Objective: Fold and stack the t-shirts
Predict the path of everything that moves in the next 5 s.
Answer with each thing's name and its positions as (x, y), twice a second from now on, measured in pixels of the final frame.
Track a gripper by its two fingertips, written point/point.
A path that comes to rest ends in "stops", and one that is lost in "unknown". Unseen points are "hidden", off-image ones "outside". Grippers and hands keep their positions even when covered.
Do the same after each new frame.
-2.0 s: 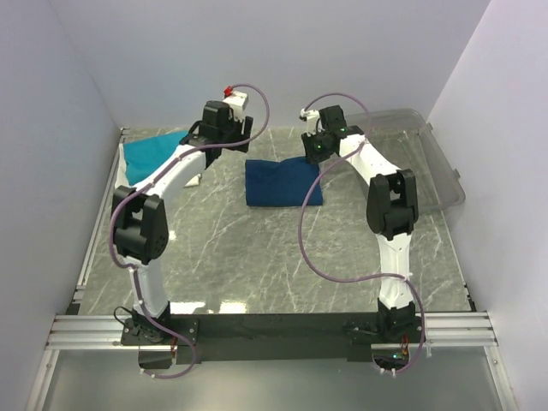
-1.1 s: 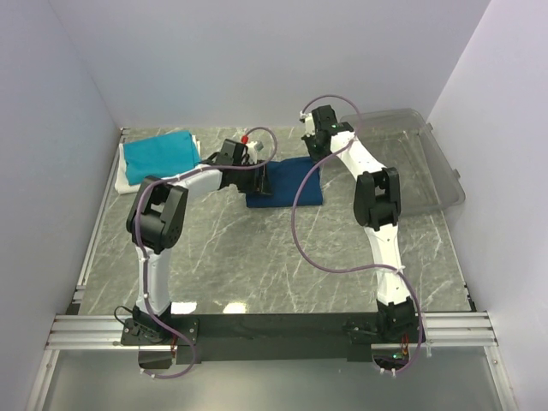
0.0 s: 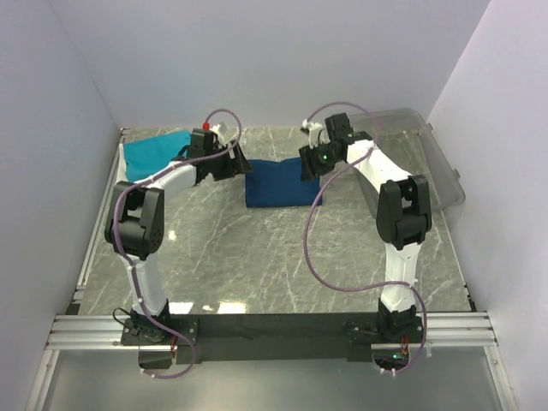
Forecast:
navy blue t-shirt: (283, 183) (283, 183) (284, 183) (285, 181) (285, 181) (284, 181) (285, 181) (280, 180) (257, 173) (229, 157) (209, 149)
robot's left gripper: (235, 175)/(252, 169) (256, 187)/(260, 185) (268, 203)/(272, 201) (262, 192)/(276, 189) (228, 174)/(248, 165) (245, 185)/(262, 175) (260, 187)/(269, 182) (261, 185)/(261, 185) (238, 161)/(238, 161) (214, 144)/(214, 144) (196, 136)/(196, 136)
robot's right gripper: (302, 180)/(311, 175) (297, 199)/(298, 198) (300, 201)/(301, 201) (305, 201)/(306, 201) (311, 178)/(315, 176) (314, 186)/(318, 184) (316, 186)/(320, 184) (319, 189)/(324, 188) stops

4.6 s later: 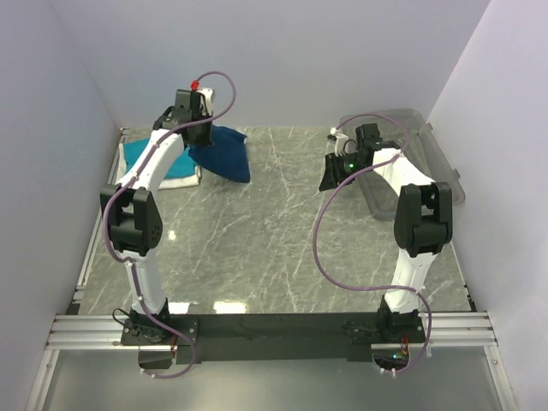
navy blue t-shirt: (222, 152) (204, 147) (185, 142) (176, 143) (174, 144) (176, 140) (174, 137) (170, 144) (169, 149) (173, 148) (179, 144)
robot's left gripper: (208, 141)/(208, 141) (191, 132)/(191, 132) (169, 127)/(169, 127) (154, 132)/(154, 132) (151, 135)/(151, 135) (162, 131)/(162, 131) (159, 119)/(159, 119) (151, 131)/(151, 131) (149, 146)/(149, 146) (149, 147)/(149, 147) (161, 134)/(161, 134)

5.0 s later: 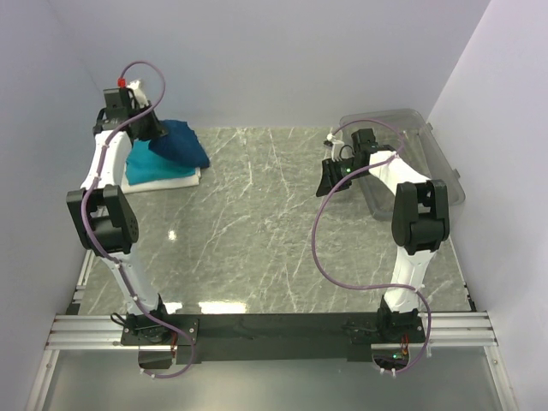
navy blue t-shirt: (179, 144) (219, 146) (274, 162) (257, 221) (251, 226) (251, 226) (259, 228) (282, 227) stops
robot's left gripper: (167, 131)/(167, 131) (220, 131)/(220, 131) (266, 144)/(266, 144) (243, 215)/(243, 215) (226, 230)/(226, 230) (227, 232)/(227, 232) (233, 239)/(233, 239) (256, 238)/(256, 238) (241, 229)/(257, 220) (217, 238)/(233, 224) (243, 232)/(256, 219)
robot's right gripper: (316, 195)/(320, 194) (316, 195)/(320, 194) (322, 188)/(327, 187) (315, 201)/(320, 198) (281, 231)/(291, 227) (273, 242)/(281, 241) (294, 237)/(294, 237) (319, 234)/(326, 231) (310, 207)/(317, 201) (268, 234)/(275, 225) (294, 213)/(304, 207)

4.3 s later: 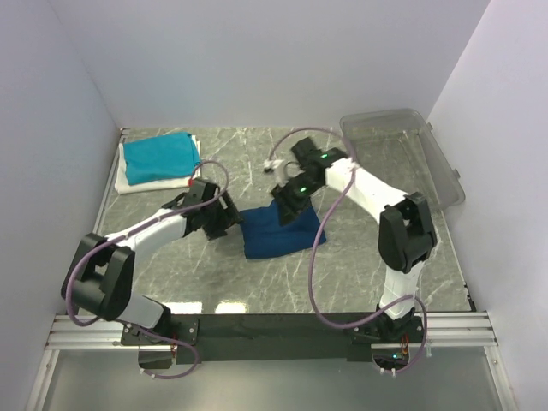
navy blue t-shirt: (283, 228) (283, 225) (283, 223) (282, 222) (281, 221) (282, 221) (271, 212) (230, 181) (198, 152) (189, 148) (180, 144)
robot's left gripper: (227, 232)/(244, 221) (234, 238)/(247, 224) (255, 224)/(257, 222) (258, 212)/(270, 208) (234, 208)/(255, 202) (253, 221)/(270, 216) (264, 218)/(265, 218) (217, 170)/(218, 170) (186, 140)/(187, 140) (180, 134)/(181, 134) (166, 134)/(167, 134)
robot's right gripper: (281, 225)/(287, 216) (284, 216)/(292, 209) (299, 213)/(309, 208) (303, 210)/(314, 205) (306, 209)/(317, 204) (310, 207)/(321, 202) (314, 205)/(325, 201) (313, 204)/(323, 200) (311, 203)/(321, 199) (309, 205)/(319, 201) (309, 207)/(319, 204)

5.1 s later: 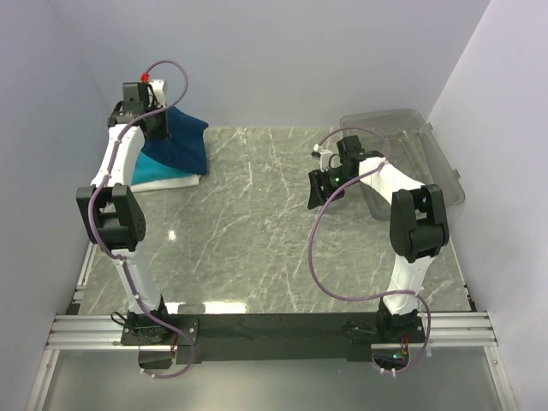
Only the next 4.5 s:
navy blue t-shirt: (177, 143) (171, 144) (165, 146) (166, 150) (162, 154) stops
robot's left gripper: (167, 134)/(168, 134) (159, 134)/(160, 134) (151, 143)/(152, 142) (148, 145)/(149, 145) (110, 151)/(136, 144) (133, 144)/(133, 144) (140, 166)/(143, 164) (108, 136)/(133, 119) (142, 198)/(165, 185) (148, 204)/(173, 193)
robot's right gripper: (309, 207)/(319, 204) (309, 208)/(319, 205) (309, 209)/(318, 206) (309, 211)/(319, 208) (309, 211)/(319, 208) (309, 212)/(319, 209) (310, 213)/(320, 210) (320, 200)/(331, 193) (357, 162)/(386, 151) (370, 181)/(401, 177)

